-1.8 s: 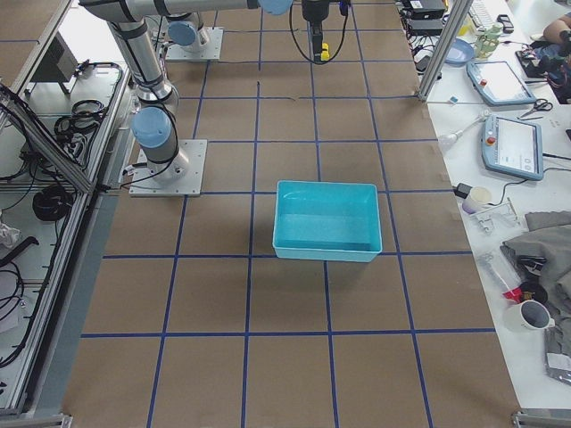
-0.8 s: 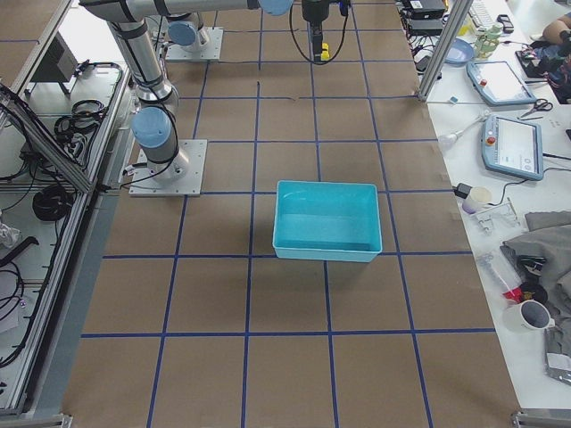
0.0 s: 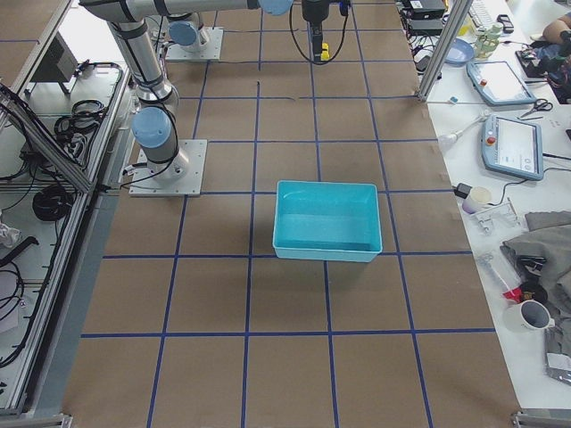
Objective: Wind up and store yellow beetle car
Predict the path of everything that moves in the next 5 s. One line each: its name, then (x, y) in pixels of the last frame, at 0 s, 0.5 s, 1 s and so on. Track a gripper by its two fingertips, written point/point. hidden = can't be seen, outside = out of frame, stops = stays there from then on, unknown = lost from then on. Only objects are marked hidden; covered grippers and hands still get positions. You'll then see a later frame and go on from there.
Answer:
right gripper: outside outside outside outside outside outside (335, 35)/(316, 35) (334, 39)/(317, 39) (332, 43)/(319, 43) stops

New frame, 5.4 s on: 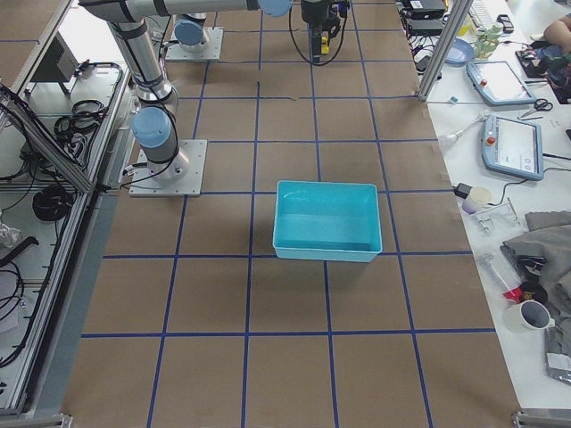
yellow beetle toy car: (325, 44) (324, 40) (323, 36) (322, 42) (319, 84) (317, 125) (316, 154) (316, 164) (317, 175) (317, 182) (317, 182)
left gripper: (316, 62)/(315, 49) (316, 62)/(315, 49) (316, 62)/(315, 49) (316, 62)/(315, 49) (316, 62)/(315, 49) (316, 62)/(315, 49) (317, 64)/(314, 51) (318, 68)/(311, 55) (320, 73)/(308, 59) (323, 94)/(304, 81) (326, 144)/(299, 133)
right gripper: (329, 41)/(320, 41) (328, 37)/(319, 37) (327, 33)/(318, 33) (327, 29)/(317, 29) (328, 25)/(315, 25) (329, 20)/(312, 20) (329, 18)/(310, 18) outside outside outside outside

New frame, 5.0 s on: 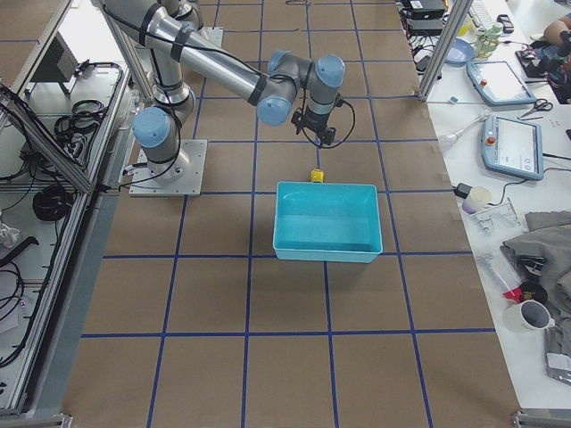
yellow beetle toy car: (317, 182) (317, 182) (317, 182) (317, 181) (318, 181) (321, 177) (332, 166) (332, 178) (329, 193) (321, 206) (313, 220)
left gripper: (327, 145)/(299, 134) (330, 160)/(302, 153) (333, 175)/(304, 171) (331, 178)/(308, 176) (327, 178)/(311, 176) (328, 174)/(317, 173) (339, 162)/(326, 161) (339, 174)/(326, 172) (337, 189)/(323, 187) (329, 204)/(315, 201) (321, 218)/(307, 215)

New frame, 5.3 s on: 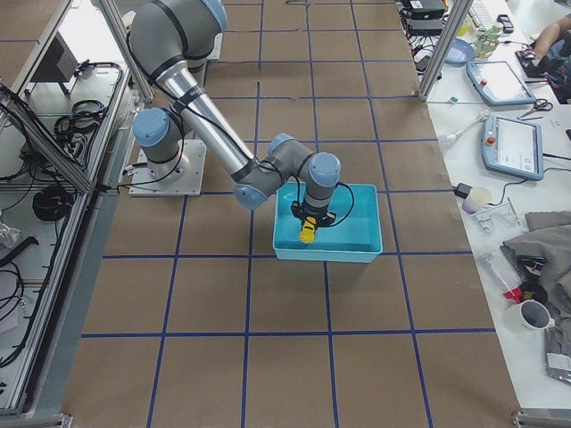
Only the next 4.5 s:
left gripper: (317, 226)/(302, 223) (321, 220)/(300, 214) (324, 213)/(298, 205) (328, 206)/(296, 197) (325, 182)/(292, 170) (322, 156)/(288, 143) (321, 127)/(289, 112) (320, 95)/(294, 79) (318, 69)/(298, 52) (311, 61)/(302, 44)

